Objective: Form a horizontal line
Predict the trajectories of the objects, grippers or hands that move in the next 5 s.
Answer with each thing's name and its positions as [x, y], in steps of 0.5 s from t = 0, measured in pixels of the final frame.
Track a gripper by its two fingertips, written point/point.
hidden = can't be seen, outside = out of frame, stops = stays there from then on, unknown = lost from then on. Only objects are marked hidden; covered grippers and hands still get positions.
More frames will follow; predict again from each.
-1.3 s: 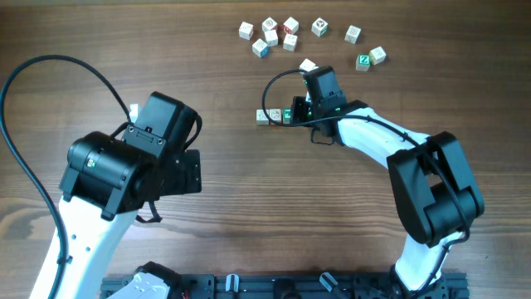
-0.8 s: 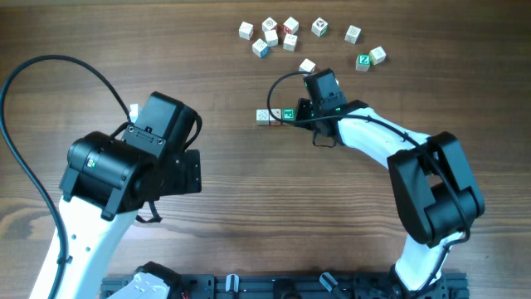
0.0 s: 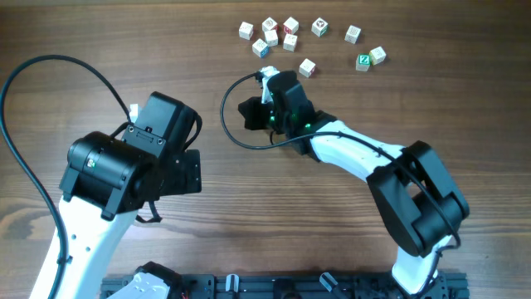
right gripper: [244, 114]/[246, 121] [239, 115]/[239, 121] [246, 115]/[246, 121] [253, 115]/[253, 120] [252, 113]/[252, 119] [260, 110]/[260, 117] [303, 99]/[308, 109] [369, 79]/[389, 89] [387, 68]/[415, 77] [438, 60]/[474, 84] [464, 73]/[507, 99]

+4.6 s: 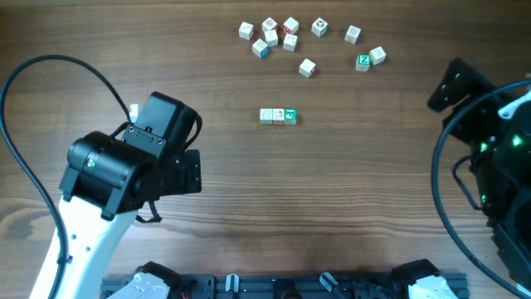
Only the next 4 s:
left gripper: [143, 143]/[192, 161] [143, 143]/[192, 161] [143, 143]/[192, 161] [143, 143]/[192, 161] [143, 143]/[192, 161] [142, 143]/[192, 161] [142, 144]/[192, 162] [144, 148]/[193, 161] [146, 153]/[194, 160]
right gripper: [457, 58]/[495, 88] [470, 84]/[511, 112] [458, 124]/[497, 140] [424, 143]/[465, 149] [406, 145]/[449, 154] stops

